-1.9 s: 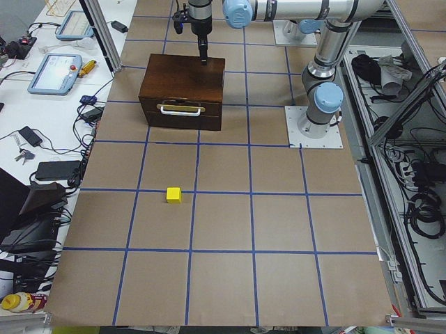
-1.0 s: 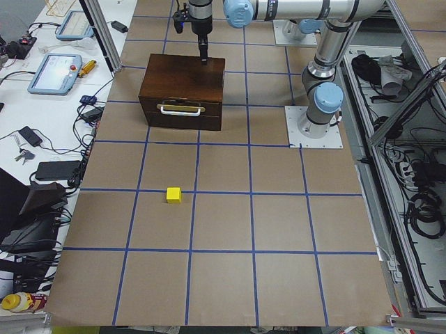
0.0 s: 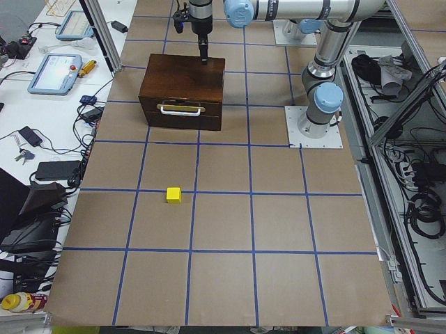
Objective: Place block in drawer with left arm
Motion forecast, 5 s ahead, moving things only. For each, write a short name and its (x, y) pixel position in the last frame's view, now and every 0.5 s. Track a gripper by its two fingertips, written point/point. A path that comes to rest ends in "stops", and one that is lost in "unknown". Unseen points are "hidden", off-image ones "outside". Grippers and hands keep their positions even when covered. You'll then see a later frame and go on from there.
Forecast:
wooden drawer with white handle: (181, 99) (181, 99) (181, 99) (181, 99) (181, 99) (181, 99) (181, 102) (181, 106) (181, 111) (181, 119) (181, 121)
robot's left gripper: (204, 65)/(204, 50) (200, 78)/(200, 63) (187, 115)/(189, 97) (179, 129)/(184, 111) (181, 129)/(184, 110) (182, 130)/(185, 112) (182, 132)/(184, 114) (182, 137)/(184, 118) (183, 151)/(183, 132) (185, 161)/(184, 141) (185, 163)/(184, 143)

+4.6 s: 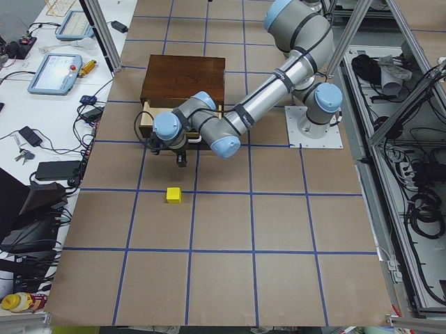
robot's left gripper: (185, 161)/(184, 142) (185, 163)/(184, 143) (185, 161)/(184, 141) (188, 146)/(188, 125) (200, 107)/(200, 87) (201, 75)/(200, 58) (201, 57)/(202, 44) (197, 64)/(200, 50) (189, 101)/(199, 86) (183, 142)/(200, 129) (170, 173)/(192, 167)

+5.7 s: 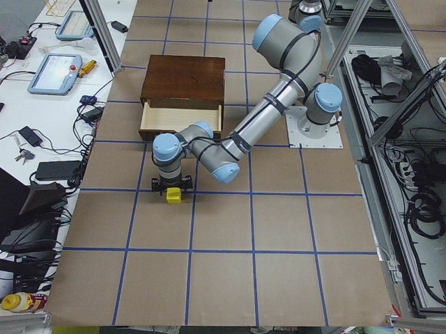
yellow block: (174, 195) (174, 195) (173, 195) (173, 192) (175, 162) (177, 131) (180, 116) (183, 119) (186, 122) stops
robot's left gripper: (163, 193)/(184, 191) (164, 196)/(185, 195) (164, 196)/(183, 195) (167, 192)/(179, 191) (173, 162)/(187, 161) (173, 124)/(187, 124) (177, 118)/(190, 117) (181, 122)/(193, 122) (179, 113)/(200, 111) (194, 93)/(215, 86) (199, 78)/(213, 65)

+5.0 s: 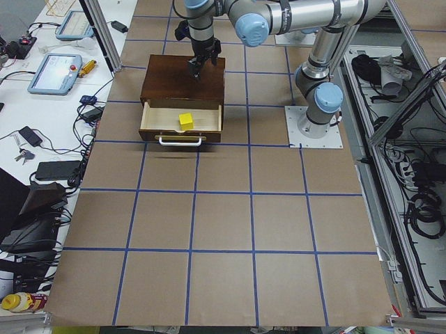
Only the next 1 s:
robot's left gripper: (199, 79)/(213, 66) (203, 61)/(209, 47) (206, 56)/(207, 42)

